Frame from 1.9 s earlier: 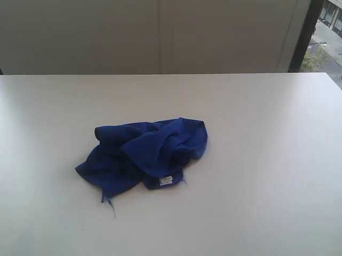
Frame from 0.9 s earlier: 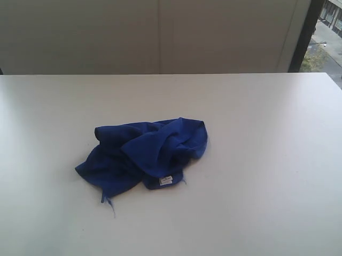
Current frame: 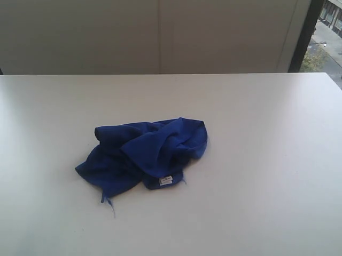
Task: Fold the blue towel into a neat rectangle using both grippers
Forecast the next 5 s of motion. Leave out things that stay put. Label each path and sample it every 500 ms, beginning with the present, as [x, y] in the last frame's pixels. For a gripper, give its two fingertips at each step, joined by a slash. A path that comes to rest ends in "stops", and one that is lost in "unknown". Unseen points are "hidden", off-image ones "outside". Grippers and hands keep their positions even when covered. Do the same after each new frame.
robot's right gripper: outside outside [268, 131]/[269, 131] [165, 160]/[167, 157] [135, 180]/[142, 161] [144, 181]/[149, 164] [151, 174]/[154, 163] [151, 172]/[154, 164] [146, 167]/[151, 153] [139, 159]/[148, 140] [146, 163]/[153, 142]

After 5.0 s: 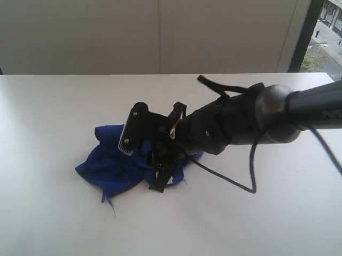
blue towel: [143, 154] [143, 154] [143, 154] [143, 154] [143, 154] [143, 154] [144, 153] [174, 137] [204, 141] [212, 153] [209, 160]
robot's left gripper: outside outside outside outside outside outside outside outside outside outside [62, 101]/[64, 101]
robot's right gripper: [146, 163]/[153, 142] [157, 156]/[159, 151] [158, 182]/[162, 168] [159, 164]/[163, 150] [158, 173]/[163, 159] [159, 167]/[160, 166] [181, 118]/[181, 117] [237, 41]/[237, 40] outside outside [337, 104]/[337, 103]

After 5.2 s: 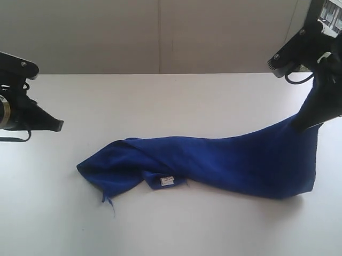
blue towel: [207, 161] [201, 167] [200, 167] [200, 167] [200, 167] [201, 167] [203, 167] [199, 167] [160, 161] [129, 160] [110, 159]
robot's left gripper: [37, 110]/[39, 110] [45, 123]/[46, 123] outside [92, 166]/[96, 164] [90, 203]/[112, 189] [113, 187]/[132, 171] [121, 176]/[129, 170] [99, 160]/[101, 160] [36, 102]/[38, 103] [2, 85]/[4, 87] [2, 85]/[5, 87]
robot's right gripper: [327, 105]/[327, 105] [303, 133]/[304, 132] [288, 122]/[323, 108] [291, 96]/[332, 85] [286, 90]/[327, 79] [286, 90]/[327, 79] [287, 90]/[327, 80] [283, 95]/[322, 84] [226, 127]/[254, 116] [219, 189]/[231, 168] [225, 208]/[232, 185]

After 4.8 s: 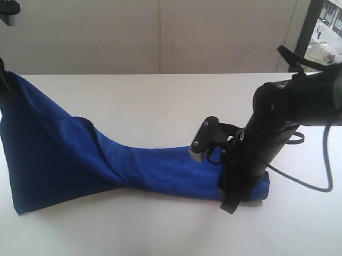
blue towel: [110, 159] [110, 159] [110, 153] [163, 164] [160, 192] [153, 199] [147, 189] [152, 175] [153, 175] [149, 167] [152, 170]
robot's left gripper: [1, 85]/[3, 86] [4, 86]/[6, 87] outside outside outside outside [16, 125]/[18, 126] [20, 122]/[22, 124] [10, 119]/[29, 132] outside/[17, 99] outside/[23, 118]
robot's right gripper: [222, 202]/[230, 179] [231, 200]/[233, 193] [248, 144]/[249, 143] [330, 122]/[331, 121] outside [304, 145]/[305, 144] [284, 135]/[285, 134] [271, 128]/[272, 127] [271, 130]/[297, 106] [280, 128]/[312, 106] [282, 140]/[309, 122]

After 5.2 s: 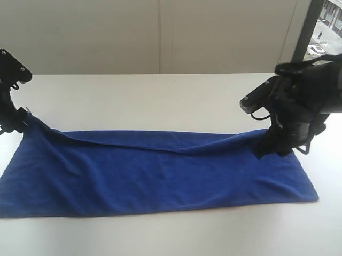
blue towel: [153, 171] [153, 171] [153, 171] [153, 171] [153, 172] [158, 179] [163, 190] stops
robot's left gripper: outside/[24, 120] outside/[17, 102] [12, 167]/[14, 168] [13, 205]/[15, 205] [7, 217]/[9, 217] [2, 227]/[4, 228] outside [15, 200]/[17, 201] [143, 164]/[144, 164] [162, 197]/[163, 197] [162, 197]/[164, 197]
robot's right gripper: [280, 150]/[301, 136] [271, 169]/[271, 169] [283, 175]/[283, 175] [277, 188]/[278, 187] [283, 194]/[283, 194] [310, 214]/[311, 214] [326, 236]/[326, 236] [300, 192]/[300, 192] [257, 163]/[257, 163] [257, 156]/[257, 155] [274, 141]/[274, 141]

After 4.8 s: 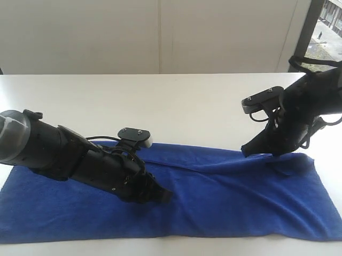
robot's left gripper: [162, 197]/[164, 197] [162, 197]/[164, 197] [163, 198]/[164, 198] [163, 197]/[164, 198] [163, 198]/[165, 198] [165, 200]/[166, 200] [168, 203]/[169, 203] [168, 202]/[170, 202] [126, 177]/[128, 178] [97, 212]/[99, 212] [106, 188]/[108, 189]
robot's right gripper: [271, 153]/[271, 153] [269, 168]/[273, 162] [278, 175]/[284, 166] [280, 171]/[282, 169] [291, 152]/[291, 152] [288, 118]/[289, 118] [282, 129]/[285, 125] [286, 117]/[295, 110] [264, 176]/[265, 176] [263, 206]/[263, 206] [263, 202]/[263, 202]

